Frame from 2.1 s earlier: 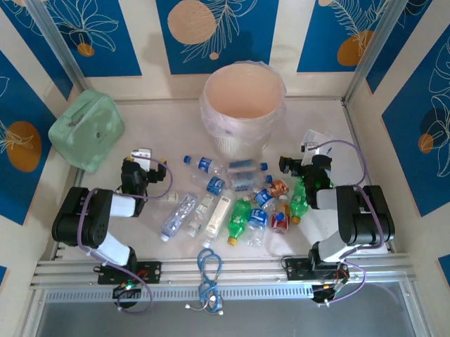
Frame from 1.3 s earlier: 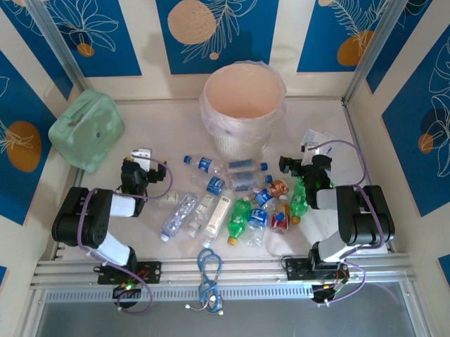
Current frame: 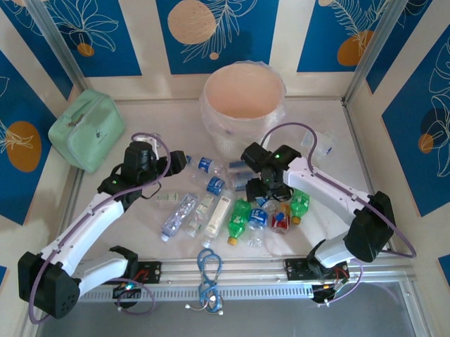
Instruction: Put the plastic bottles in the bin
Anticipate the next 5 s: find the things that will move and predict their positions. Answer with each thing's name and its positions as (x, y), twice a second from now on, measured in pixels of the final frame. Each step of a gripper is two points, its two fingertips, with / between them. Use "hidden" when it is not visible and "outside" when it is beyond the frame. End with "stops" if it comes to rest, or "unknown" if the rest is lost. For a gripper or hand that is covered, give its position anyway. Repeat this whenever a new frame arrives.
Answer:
blue-label water bottle with blue cap: (265, 199) (265, 199) (264, 199) (263, 198) (262, 195) (261, 166) (258, 100) (248, 91) (241, 98) hidden hidden
robot's left gripper: (162, 157)/(182, 153) (166, 159)/(186, 155) (167, 160)/(185, 155) (168, 160)/(185, 155) (168, 160)/(185, 155) (168, 160)/(185, 155) (168, 162)/(184, 157) (163, 174)/(180, 169) (164, 175)/(181, 170) (187, 181)/(204, 183) (219, 192)/(237, 202)
robot's right gripper: (256, 195)/(279, 194) (252, 195)/(275, 191) (252, 194)/(272, 190) (253, 193)/(269, 189) (254, 193)/(270, 189) (248, 168)/(265, 166) (256, 86)/(270, 93) (248, 66)/(259, 75) (246, 69)/(261, 82) (254, 105)/(273, 113) (272, 165)/(292, 174)

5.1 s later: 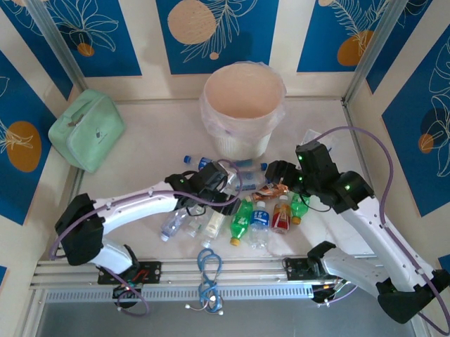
tall clear bottle with white label: (219, 216) (219, 216) (219, 216) (219, 210) (219, 200) (224, 171) (229, 138) (234, 104) (236, 103) (237, 109) (237, 115)
robot's left gripper: (220, 193)/(238, 203) (223, 191)/(240, 200) (222, 193)/(237, 202) (224, 193)/(237, 200) (225, 179)/(238, 185) (222, 124)/(239, 128) (215, 64)/(230, 58) (219, 69)/(231, 62) (218, 81)/(231, 77) (216, 90)/(229, 88) (213, 94)/(235, 92)
robot's right gripper: (273, 168)/(292, 177) (273, 169)/(292, 179) (274, 169)/(292, 180) (274, 169)/(293, 180) (278, 167)/(296, 178) (279, 171)/(296, 182) (279, 174)/(296, 186) (279, 177)/(295, 189) (279, 178)/(295, 190) (281, 177)/(297, 189) (283, 179)/(299, 191)

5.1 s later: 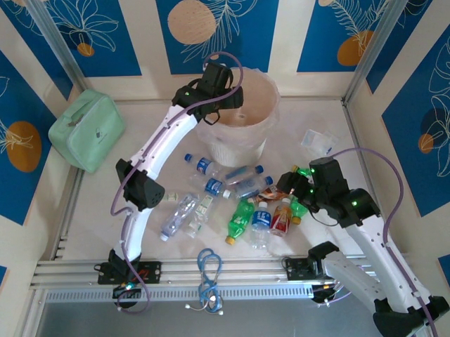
green soda bottle: (300, 199) (300, 199) (300, 199) (300, 199) (302, 201) (302, 201) (304, 198) (294, 180) (278, 156) (262, 113) (247, 91)
robot's left gripper: (214, 96)/(238, 94) (219, 80)/(244, 78) (189, 130)/(210, 131) (185, 164)/(204, 162) (185, 168)/(204, 165) (186, 169)/(204, 166) (186, 170)/(204, 167) (188, 170)/(205, 167) (194, 167)/(209, 165) (193, 168)/(208, 166) (190, 170)/(206, 167)
robot's right gripper: (285, 180)/(302, 193) (303, 177)/(321, 194) (306, 179)/(324, 194) (300, 191)/(317, 204) (299, 195)/(316, 208) (298, 197)/(313, 209) (300, 196)/(312, 206) (293, 173)/(306, 183) (271, 153)/(285, 161) (254, 103)/(267, 112) (241, 76)/(254, 85)

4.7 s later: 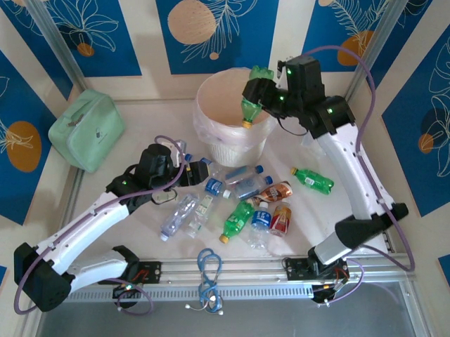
green soda bottle: (255, 95) (242, 89) hidden hidden hidden hidden hidden hidden hidden hidden hidden
robot's left gripper: (192, 169)/(208, 166) (189, 170)/(205, 168) (186, 170)/(203, 168) (182, 178)/(199, 176) (166, 203)/(184, 202) (163, 215)/(183, 213) (165, 218)/(185, 216) (167, 220)/(186, 218) (169, 222)/(187, 220) (171, 223)/(188, 222) (172, 224)/(185, 224)
robot's right gripper: (250, 87)/(263, 97) (236, 82)/(250, 92) (234, 86)/(252, 98) (278, 101)/(297, 115) (291, 156)/(309, 171) (286, 168)/(303, 183) stops

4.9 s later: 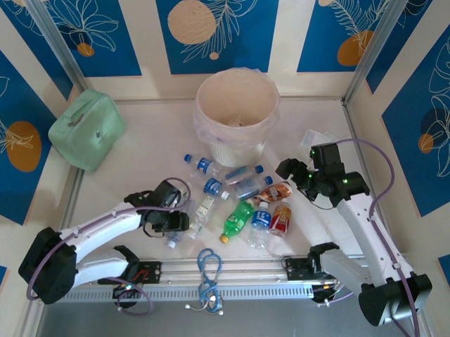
clear bluish bottle with white cap: (181, 221) (175, 203) (193, 125) (229, 76) (230, 81) hidden hidden hidden hidden hidden hidden
robot's left gripper: (172, 224)/(186, 223) (166, 206)/(181, 206) (184, 131)/(199, 131) (222, 83)/(236, 82) (220, 90)/(236, 88) (218, 95)/(237, 92) (196, 101)/(216, 99) (181, 165)/(199, 162) (183, 175)/(199, 172) stops
robot's right gripper: (283, 169)/(300, 184) (285, 168)/(302, 184) (287, 168)/(303, 184) (289, 171)/(306, 187) (292, 175)/(309, 191) (294, 175)/(311, 191) (305, 167)/(321, 185) (317, 158)/(332, 178) (317, 153)/(331, 171) (309, 157)/(326, 172) (307, 168)/(324, 183)

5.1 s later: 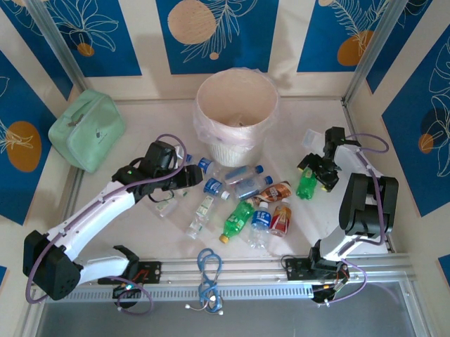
green soda bottle: (309, 180) (307, 178) (307, 177) (308, 175) (306, 161) (292, 108) (264, 90) (254, 98) (250, 124) stops
robot's left gripper: (184, 176)/(200, 173) (185, 177)/(200, 174) (185, 179)/(200, 176) (185, 179)/(200, 176) (184, 179)/(200, 176) (181, 178)/(197, 174) (179, 180)/(196, 177) (178, 184)/(194, 181) (177, 188)/(194, 185) (186, 197)/(204, 197) (191, 204)/(211, 209)
robot's right gripper: (306, 171)/(324, 186) (303, 173)/(320, 186) (301, 174)/(316, 185) (302, 171)/(315, 180) (302, 156)/(314, 165) (288, 102)/(303, 111) (260, 83)/(274, 91) (249, 89)/(266, 98) (246, 86)/(265, 96) (267, 113)/(288, 123) (280, 157)/(300, 169)

